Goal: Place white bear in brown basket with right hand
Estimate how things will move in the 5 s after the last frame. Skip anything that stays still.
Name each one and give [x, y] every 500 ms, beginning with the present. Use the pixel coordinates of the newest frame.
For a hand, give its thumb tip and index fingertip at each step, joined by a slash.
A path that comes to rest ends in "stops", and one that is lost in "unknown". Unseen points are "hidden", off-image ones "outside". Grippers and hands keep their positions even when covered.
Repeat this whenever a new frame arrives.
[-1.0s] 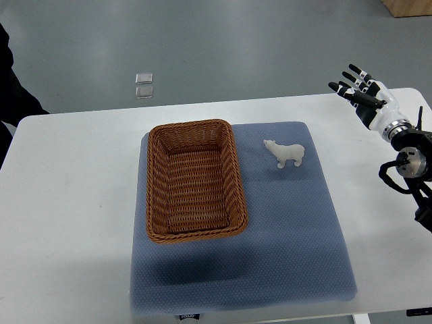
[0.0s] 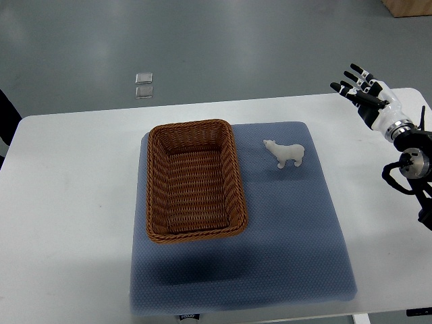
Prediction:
white toy bear: [286, 153] [286, 153] [286, 153] [286, 153] [286, 153] [286, 153] [287, 154] [285, 147] [274, 125] [208, 142] [189, 174]
right robot hand: [347, 95]/[331, 84] [341, 98]/[324, 88] [329, 105]/[317, 95] [301, 127]/[309, 114] [301, 152]/[294, 125] [298, 169]/[281, 136] [292, 170]/[278, 144] [288, 157]/[277, 137] [277, 135]/[267, 116] [217, 151]/[199, 134] [219, 169]/[183, 140]

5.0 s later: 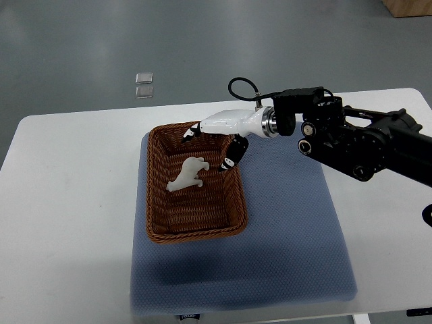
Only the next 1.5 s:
right robot hand: [219, 169]/[183, 140] [260, 143]/[231, 122] [300, 116]/[278, 103] [333, 95]/[317, 88]

